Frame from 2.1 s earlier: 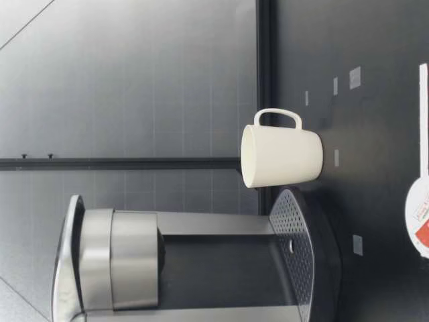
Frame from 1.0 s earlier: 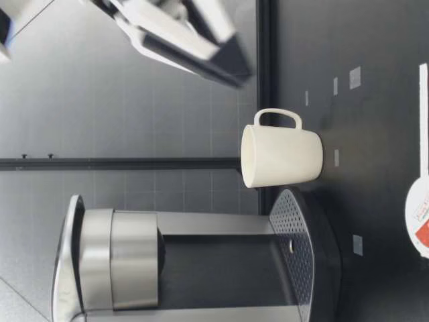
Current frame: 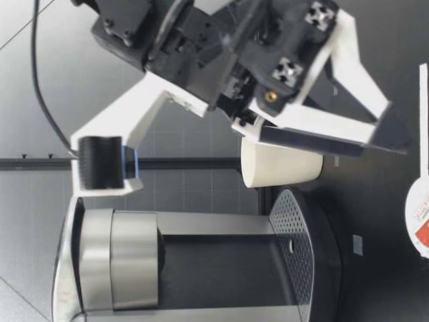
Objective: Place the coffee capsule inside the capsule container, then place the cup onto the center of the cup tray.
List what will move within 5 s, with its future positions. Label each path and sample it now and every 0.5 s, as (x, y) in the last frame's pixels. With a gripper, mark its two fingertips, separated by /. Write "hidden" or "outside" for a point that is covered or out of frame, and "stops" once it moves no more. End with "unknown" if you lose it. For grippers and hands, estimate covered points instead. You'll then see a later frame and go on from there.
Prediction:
white coffee capsule with red label: (421, 217) (421, 217) (421, 217) (421, 217) (421, 218) (422, 220) (342, 191) (282, 155) (287, 95) (254, 53) (253, 55)
robot's left gripper: outside outside outside outside outside outside outside (34, 258)/(33, 258) (56, 234)/(60, 233) (88, 213)/(94, 213) (99, 220)/(106, 220)
robot's right gripper: (397, 141)/(338, 146) outside/(368, 166) outside/(380, 180) outside/(379, 198) outside/(384, 206) outside/(396, 208) (391, 204)/(352, 201) (250, 142)/(248, 139) (260, 76)/(254, 82) (224, 28)/(224, 40) (221, 33)/(220, 44)

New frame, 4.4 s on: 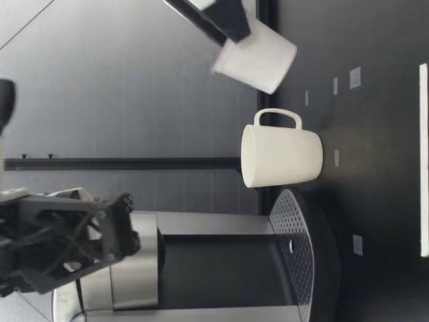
white coffee capsule with red label: (255, 53) (253, 55) (251, 56) (249, 58) (247, 60) (244, 62) (240, 66) (225, 73) (204, 85) (173, 104) (76, 140)
silver coffee machine lid: (82, 262) (81, 262) (81, 262) (77, 262) (68, 263) (61, 263) (57, 264) (45, 267) (35, 270) stops
robot's left gripper: (85, 210)/(91, 210) (98, 220)/(104, 219) (90, 228)/(96, 227) (87, 229)/(93, 229) (61, 234)/(67, 234) (1, 245)/(7, 244) outside/(3, 259) outside outside outside outside
robot's right gripper: (227, 31)/(226, 43) (223, 31)/(222, 43) (222, 33)/(221, 44) (224, 33)/(223, 44) (222, 34)/(221, 45) (219, 37)/(219, 47) (214, 39)/(215, 49) (198, 49)/(201, 58) (182, 59)/(188, 67) (151, 79)/(162, 83) (46, 128)/(58, 120)

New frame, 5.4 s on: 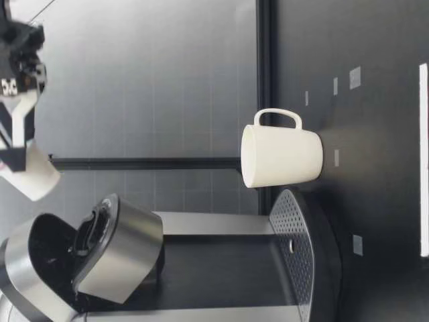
white coffee capsule with red label: (28, 171) (46, 207) (62, 219) (67, 220) (72, 224) (93, 234) (99, 236) (99, 236) (99, 236) (106, 249) hidden
silver coffee machine lid: (32, 271) (32, 271) (32, 271) (32, 271) (32, 271) (32, 271) (32, 271) (32, 271) (32, 271) (49, 266) (63, 263)
robot's right gripper: (16, 159)/(24, 143) (34, 197)/(38, 178) (50, 209)/(52, 190) (56, 210)/(56, 192) (63, 217)/(61, 197) (61, 225)/(56, 196) (49, 214)/(46, 187) outside outside stops

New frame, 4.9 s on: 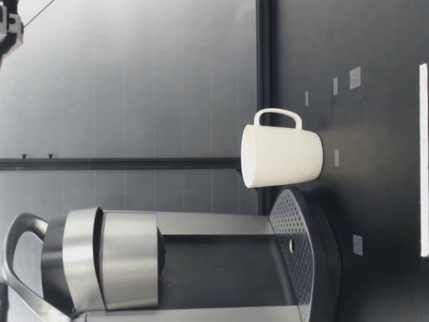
cream mug: (281, 152) (281, 152) (281, 152) (281, 152) (281, 152) (281, 152) (281, 152) (281, 152) (281, 152) (273, 161) (252, 182)
silver coffee machine lid: (61, 263) (71, 262) (79, 262) stops
robot's left gripper: outside (12, 269)/(10, 267) (44, 256)/(42, 253) (7, 277)/(7, 274) outside outside outside outside outside outside outside
robot's right gripper: outside outside outside (23, 110)/(30, 103) (95, 95)/(88, 90) (180, 98)/(175, 99) (232, 105)/(222, 109) (250, 107)/(238, 109) (262, 110)/(250, 113) (264, 113)/(259, 114) (243, 125)/(242, 125)

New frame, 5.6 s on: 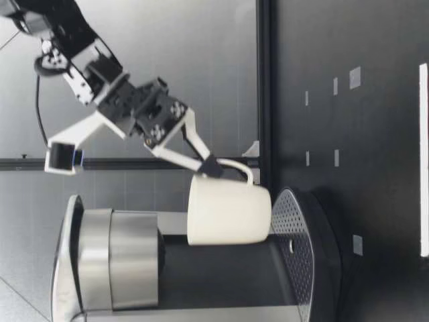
cream mug: (228, 208) (239, 219) (248, 229) (253, 232) (259, 231) stops
robot's left gripper: outside outside outside outside outside outside outside outside (33, 262)/(33, 260) (37, 264)/(38, 261) (49, 265)/(49, 263)
robot's right gripper: (211, 165)/(210, 164) (222, 183)/(221, 182) (232, 188)/(230, 187) (235, 193)/(233, 192) (240, 194)/(230, 190) (226, 159)/(219, 157) (183, 114)/(184, 118) (137, 82)/(144, 92) (139, 72)/(146, 82) (140, 73)/(145, 83) (141, 76)/(146, 85)

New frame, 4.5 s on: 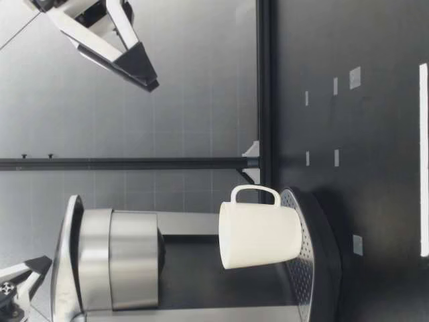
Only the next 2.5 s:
robot's left gripper: (37, 264)/(38, 261) (49, 265)/(49, 263) (47, 265)/(47, 262) (35, 246)/(35, 244) (42, 246)/(42, 243) (47, 248)/(47, 246)
robot's right gripper: (140, 73)/(145, 83) (141, 76)/(146, 85) (143, 76)/(148, 85) (146, 75)/(151, 83) (148, 75)/(152, 83) (151, 75)/(154, 84)

